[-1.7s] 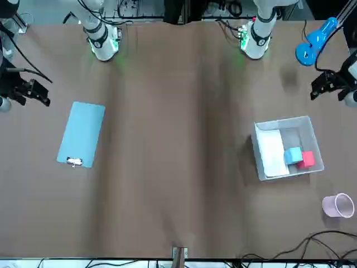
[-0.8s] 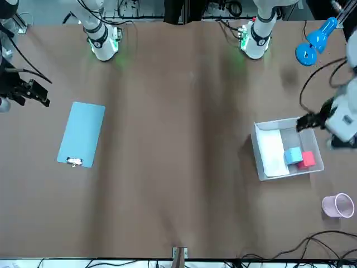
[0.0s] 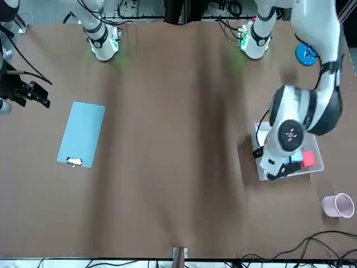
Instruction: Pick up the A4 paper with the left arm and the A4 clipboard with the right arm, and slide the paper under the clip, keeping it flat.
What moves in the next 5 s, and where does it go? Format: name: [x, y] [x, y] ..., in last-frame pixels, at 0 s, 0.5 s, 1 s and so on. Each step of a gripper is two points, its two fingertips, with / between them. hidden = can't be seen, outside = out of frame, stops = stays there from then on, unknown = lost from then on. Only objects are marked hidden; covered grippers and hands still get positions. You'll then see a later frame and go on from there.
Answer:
white paper sheet with pen lines: [272, 152] [272, 152] [272, 152] [272, 152] [272, 150] [284, 142] [285, 134] [271, 125] [258, 124] [251, 129] [246, 132]
left gripper: [48, 108]/[50, 103] [46, 117]/[48, 112] [47, 132]/[50, 128] [51, 153]/[54, 149] [56, 164]/[61, 160] [63, 172]/[64, 167] [71, 173]/[73, 163] [74, 171]/[75, 162] [76, 168]/[77, 162] [77, 166]/[78, 162] [78, 166]/[78, 163]
right gripper: [253, 154]/[256, 159] [254, 156]/[260, 159] [255, 157]/[262, 158] [256, 156]/[262, 157] [261, 153]/[263, 154] [277, 144]/[279, 147] [279, 132]/[282, 135] [272, 126]/[275, 129] [263, 128]/[265, 131] [258, 135]/[260, 137] [255, 139]/[257, 140]

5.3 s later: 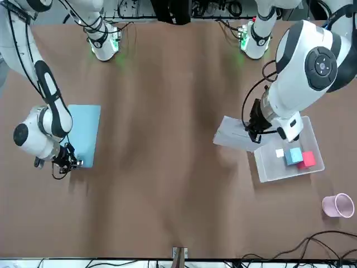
light blue clipboard: [80, 136] [79, 130] [85, 131] [109, 130] [143, 124] [171, 118] [183, 121] [185, 126] [187, 130] [190, 136] [191, 140]
white paper sheet with pen lines: [243, 133] [243, 133] [245, 135] [248, 139] [251, 140] [252, 140] [253, 140] [252, 139] [251, 139] [249, 139] [245, 137]
left gripper: [78, 165]/[78, 162] [81, 164]/[81, 161] [87, 167]/[87, 164] [114, 166]/[114, 164] [151, 157]/[152, 154] [177, 152]/[178, 149] [187, 156]/[188, 152] [191, 162]/[191, 156] [194, 167]/[193, 160] [196, 171]/[194, 164] [194, 171]/[193, 166]
right gripper: [254, 140]/[257, 141] [254, 140]/[257, 141] [256, 141]/[258, 143] [261, 145]/[263, 146] [267, 147]/[269, 149] [270, 147]/[272, 149] [273, 147]/[275, 149] [272, 147]/[274, 148] [271, 146]/[273, 148] [268, 145]/[270, 147] [265, 144]/[267, 145]

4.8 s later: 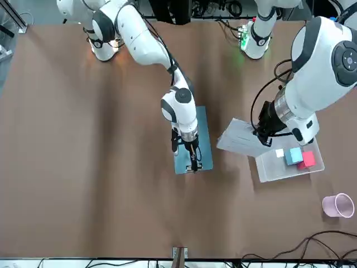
white paper sheet with pen lines: [247, 138] [244, 137] [232, 141] [203, 151] [202, 145] [200, 157] [197, 159] [194, 147] [193, 136] [190, 129] [190, 131]
left gripper: [195, 171]/[194, 166] [192, 170]/[192, 165] [150, 176]/[154, 173] [98, 162]/[102, 156] [58, 146]/[60, 141] [46, 128]/[49, 123] [36, 115]/[38, 110] [31, 114]/[33, 109] [31, 116]/[34, 111] stops
right gripper: [266, 144]/[268, 145] [263, 143]/[266, 144] [252, 145]/[254, 146] [224, 149]/[226, 149] [210, 147]/[213, 147] [207, 154]/[209, 154] [201, 148]/[202, 148] [195, 127]/[196, 126] [192, 115]/[193, 115] [188, 109]/[189, 108] [189, 110]/[189, 110]

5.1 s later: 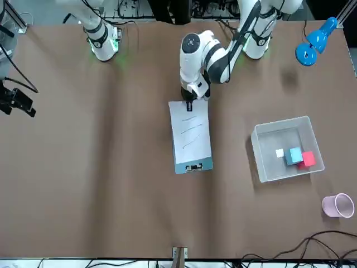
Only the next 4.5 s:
right gripper: [189, 111]/[190, 111] [189, 116]/[190, 116] [190, 119]/[191, 118] [190, 121]/[191, 118] [190, 123]/[190, 118] [202, 121]/[201, 116] [231, 122]/[228, 117] [258, 120]/[255, 117] [278, 112]/[278, 114] [294, 107]/[296, 111]

